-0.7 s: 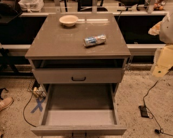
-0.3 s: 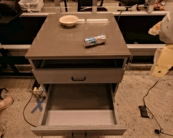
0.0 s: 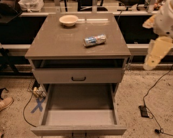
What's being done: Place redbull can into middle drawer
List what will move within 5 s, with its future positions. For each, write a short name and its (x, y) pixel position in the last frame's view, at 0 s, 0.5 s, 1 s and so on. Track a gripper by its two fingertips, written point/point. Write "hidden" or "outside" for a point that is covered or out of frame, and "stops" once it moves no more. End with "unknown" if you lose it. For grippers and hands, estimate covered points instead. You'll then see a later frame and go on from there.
silver and blue Red Bull can: (95, 40) (95, 40) (95, 40) (95, 40) (95, 40) (96, 39) (97, 38) (98, 38) (98, 37) (99, 38) (102, 40)
robot gripper with yellow fingers: (148, 68)/(146, 62) (128, 53)/(127, 48) (113, 47)/(112, 42) (101, 46)/(100, 40) (88, 45)/(88, 38) (89, 44)/(89, 37) (89, 44)/(89, 36) (89, 43)/(90, 36) (89, 41)/(90, 35) (90, 41)/(91, 35) (93, 43)/(93, 36)

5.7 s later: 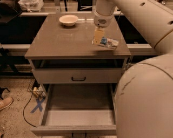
silver and blue Red Bull can: (105, 43) (114, 54) (114, 68) (108, 83) (106, 88) (99, 94) (92, 99) (86, 103) (81, 108) (79, 113) (80, 115)
robot gripper with yellow fingers: (96, 45)/(96, 39) (104, 56)/(104, 49) (103, 68)/(103, 61) (98, 80)/(98, 73) (97, 84)/(96, 78) (90, 89)/(90, 84) (84, 94)/(84, 89) (79, 98)/(79, 93) (76, 102)/(75, 99) (74, 106)/(74, 103) (74, 108)/(74, 105)

